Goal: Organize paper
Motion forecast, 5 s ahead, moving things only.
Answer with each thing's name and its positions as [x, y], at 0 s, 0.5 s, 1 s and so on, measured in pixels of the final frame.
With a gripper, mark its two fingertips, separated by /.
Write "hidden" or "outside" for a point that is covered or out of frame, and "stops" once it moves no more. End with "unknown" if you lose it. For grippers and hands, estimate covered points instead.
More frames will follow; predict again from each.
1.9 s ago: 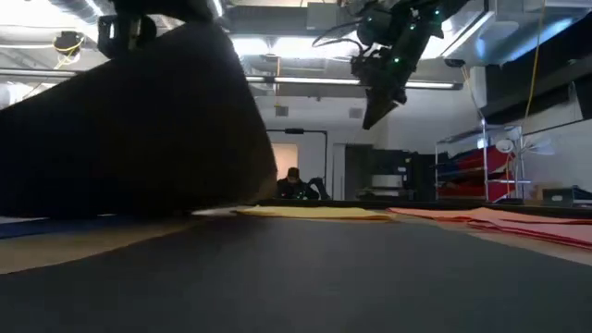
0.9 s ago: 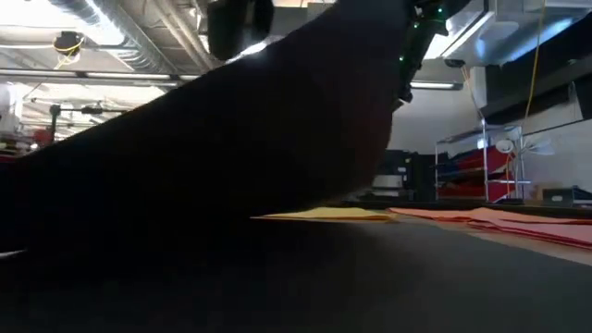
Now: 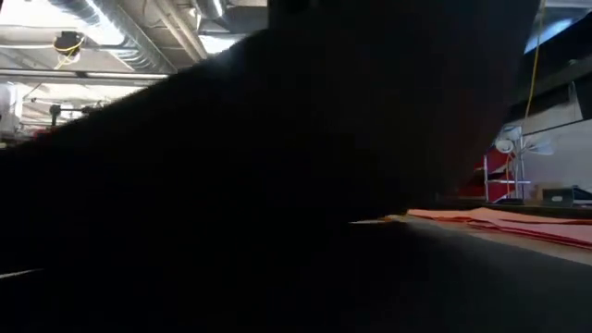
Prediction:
black paper sheet: [273, 143] [285, 201] [298, 259] [301, 270] stops
left gripper: outside outside [305, 42]/[270, 66] [270, 31]/[222, 51] [262, 42]/[210, 63] [210, 106]/[179, 116] [147, 183]/[144, 179] [150, 209]/[153, 202] [170, 222]/[172, 216] [177, 222]/[178, 216] [209, 182]/[202, 179]
right gripper: outside outside [379, 128]/[382, 127] [398, 121]/[400, 119] [419, 135]/[421, 132] [445, 159]/[445, 155] [472, 186]/[470, 181] [477, 211]/[474, 205] [476, 236]/[474, 228] [470, 233]/[467, 227] [478, 234]/[475, 227]

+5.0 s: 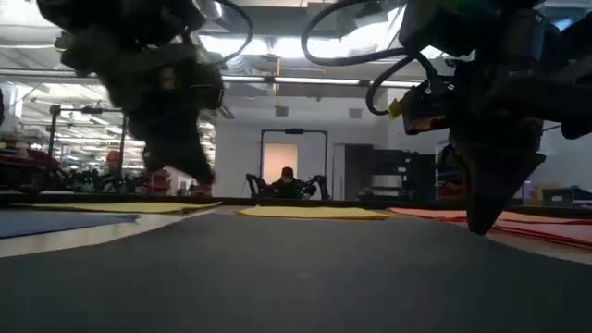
left gripper: [209, 182]/[202, 179] [220, 201]/[199, 192] [228, 216]/[195, 203] [224, 216]/[192, 203] [224, 216]/[193, 203] [225, 216]/[193, 203] [228, 211]/[191, 199] [236, 198]/[187, 186] [247, 138]/[193, 154] [216, 108]/[173, 137] [196, 149]/[168, 163]
right gripper: [478, 234]/[475, 227] [477, 232]/[473, 225] [476, 230]/[473, 224] [473, 229]/[471, 223] [447, 226]/[446, 221] [420, 223]/[422, 219] [405, 221]/[408, 218] [409, 220]/[411, 217] [390, 175]/[395, 170] [417, 167]/[416, 158] [450, 202]/[443, 188]

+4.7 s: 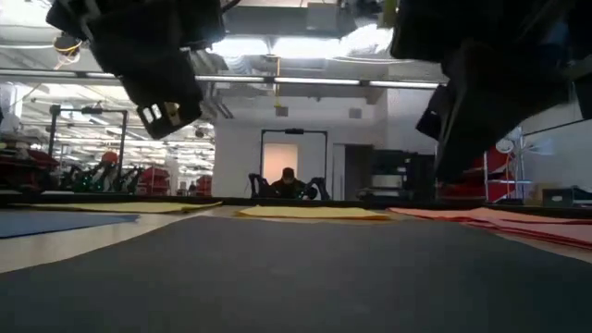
left gripper: [192, 113]/[156, 138] [198, 174]/[177, 180] [199, 233]/[168, 215] [215, 240]/[165, 217] [227, 238]/[174, 214] [230, 228]/[176, 206] [231, 215]/[176, 196] [222, 197]/[177, 184] [182, 171]/[180, 169] [172, 200]/[168, 196] [177, 213]/[173, 209]
right gripper: [444, 182]/[438, 170] [454, 215]/[445, 199] [462, 239]/[452, 219] [453, 244]/[447, 223] [440, 244]/[436, 223] [439, 228]/[435, 211] [441, 210]/[437, 196] [441, 194]/[437, 184] [432, 192]/[430, 183] [417, 193]/[418, 185] [409, 189]/[412, 183]

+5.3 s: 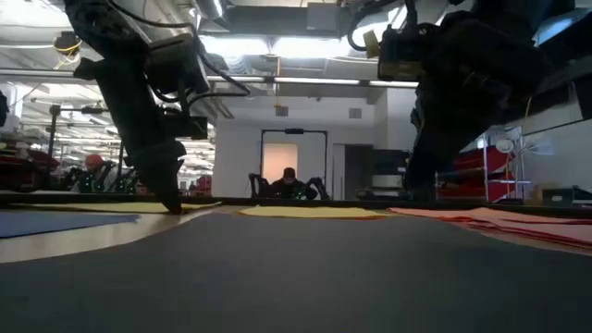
yellow paper sheet: [128, 206] [135, 203] [156, 196] [150, 200] [141, 204] [171, 196] [224, 181] [272, 180] [310, 185] [326, 192] [328, 191]
blue paper sheet: hidden hidden [166, 200] [160, 204] [151, 207] [147, 208] stops
left gripper: [178, 214]/[174, 210] [175, 206]/[172, 205] [190, 187]/[187, 185] [189, 195]/[186, 194] [179, 203]/[176, 201] [203, 181]/[200, 179] [244, 140]/[241, 139] [284, 136]/[281, 135] [314, 147]/[311, 145] [325, 156]/[322, 154] [328, 154]/[324, 153]
right gripper: [409, 189]/[412, 183] [409, 189]/[412, 183] [409, 189]/[412, 183] [409, 189]/[412, 183] [409, 189]/[412, 183] [409, 189]/[412, 183] [409, 189]/[412, 183] [422, 174]/[424, 169] [437, 160]/[439, 156] [446, 157]/[448, 152] [450, 157]/[451, 153]

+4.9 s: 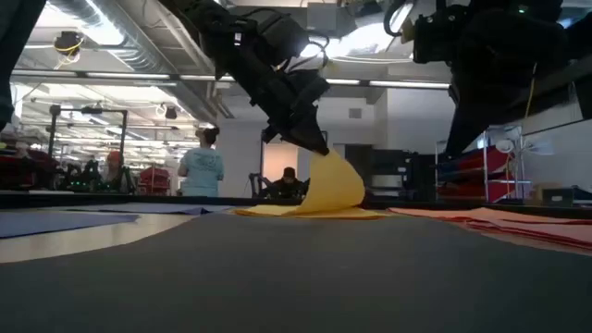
yellow paper sheet: [327, 191] [329, 191] [325, 205] [320, 210] stops
blue paper sheet: [144, 208] [144, 208] [144, 208] [144, 208] [144, 208] [144, 208] [144, 208] [144, 208] [131, 200] [97, 181] [63, 162]
left gripper: [327, 154]/[325, 153] [331, 151]/[322, 154] [343, 137]/[328, 147] [299, 160]/[293, 160] [236, 175]/[232, 172] [202, 179]/[197, 178] [199, 199]/[191, 198] [194, 213]/[187, 209] [170, 196]/[166, 193] [123, 153]/[119, 151] [76, 111]/[72, 109]

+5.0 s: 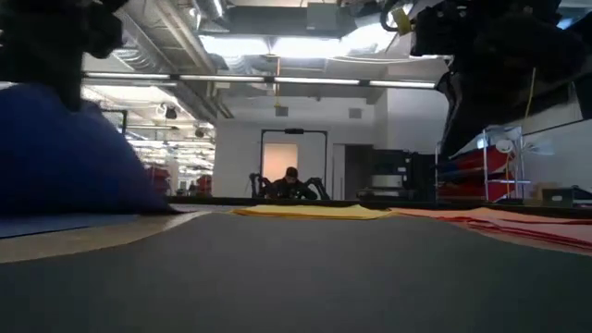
blue paper sheet: [63, 162] [34, 178] [26, 200] [40, 218] [41, 219] [39, 218] [41, 219] [42, 219] [46, 218] [51, 216] [56, 215]

